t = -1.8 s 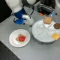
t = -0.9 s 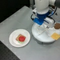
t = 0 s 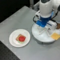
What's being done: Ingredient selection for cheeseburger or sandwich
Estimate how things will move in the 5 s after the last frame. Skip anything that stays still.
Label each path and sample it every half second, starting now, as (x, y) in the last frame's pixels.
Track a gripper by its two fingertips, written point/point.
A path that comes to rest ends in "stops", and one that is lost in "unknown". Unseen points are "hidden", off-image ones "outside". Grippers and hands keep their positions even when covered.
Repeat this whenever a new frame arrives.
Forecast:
brown burger patty: (57, 26) (57, 26) (57, 26) (57, 26) (57, 26) (57, 26) (57, 26) (57, 26) (57, 26) (57, 26) (56, 25)
yellow cheese slice: (56, 36) (56, 36) (56, 36) (56, 36) (56, 36) (56, 36) (56, 36) (56, 36) (56, 36) (56, 36) (57, 35)
gripper: (42, 25)/(49, 29) (43, 24)/(50, 28) (43, 25)/(50, 29) (43, 25)/(50, 29) (43, 26)/(50, 30) (43, 26)/(49, 30) (43, 26)/(49, 30) (43, 26)/(49, 30) (43, 27)/(49, 31) (43, 27)/(49, 31) (42, 27)/(50, 30)

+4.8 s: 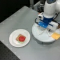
brown bread slice: hidden hidden (38, 22) (38, 23) (36, 23) (35, 24) (35, 24) hidden (36, 24) stops
brown burger patty: (57, 26) hidden hidden hidden hidden hidden hidden hidden (45, 20) stops
yellow cheese slice: (56, 36) (57, 33) (58, 30) (57, 27) (56, 26) (56, 24) (56, 25) stops
gripper: (43, 27)/(49, 31) (42, 28)/(50, 30) (42, 29)/(50, 29) (41, 30)/(49, 28) (41, 31)/(48, 28) (40, 30)/(47, 27) (39, 29)/(47, 27) (38, 26)/(47, 25) (36, 20)/(45, 21) (32, 16)/(39, 18) (31, 15)/(37, 17)

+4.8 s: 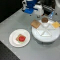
gripper: (31, 15)/(38, 18) (31, 16)/(37, 17) (32, 19)/(37, 18) (32, 20)/(36, 19) (32, 22)/(37, 21) (32, 23)/(37, 21) (33, 23)/(37, 20) (33, 24)/(36, 21) (33, 24)/(37, 21) (33, 24)/(37, 21) (34, 24)/(36, 21)

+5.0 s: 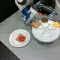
brown bread slice: (36, 24) (34, 23) (33, 22) (29, 19) (26, 21) (23, 27) (19, 32) (15, 38) (17, 37) (18, 36) (19, 36)
gripper: (34, 24)/(36, 21) (34, 22)/(35, 22) (33, 21)/(33, 21) (27, 17)/(27, 16) (25, 19)/(25, 19) (17, 28)/(18, 28) (12, 34)/(13, 34) (14, 36)/(15, 36) (15, 36)/(16, 36) (17, 35)/(18, 35) (18, 35)/(19, 35)

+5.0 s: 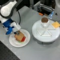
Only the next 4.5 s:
brown bread slice: (19, 36) (19, 36) (20, 36) (20, 36) (20, 39) (19, 40) (18, 40) (18, 40) stops
red tomato slice: (22, 39) (22, 39) (22, 39) (22, 39) (23, 39) (24, 39) stops
gripper: (18, 35)/(19, 35) (18, 35)/(19, 35) (19, 35)/(19, 35) (19, 35)/(20, 35) (18, 35)/(20, 35) (17, 35)/(21, 34) (16, 34)/(20, 33) (13, 32)/(18, 33) (15, 26)/(22, 29) (23, 19)/(30, 22)

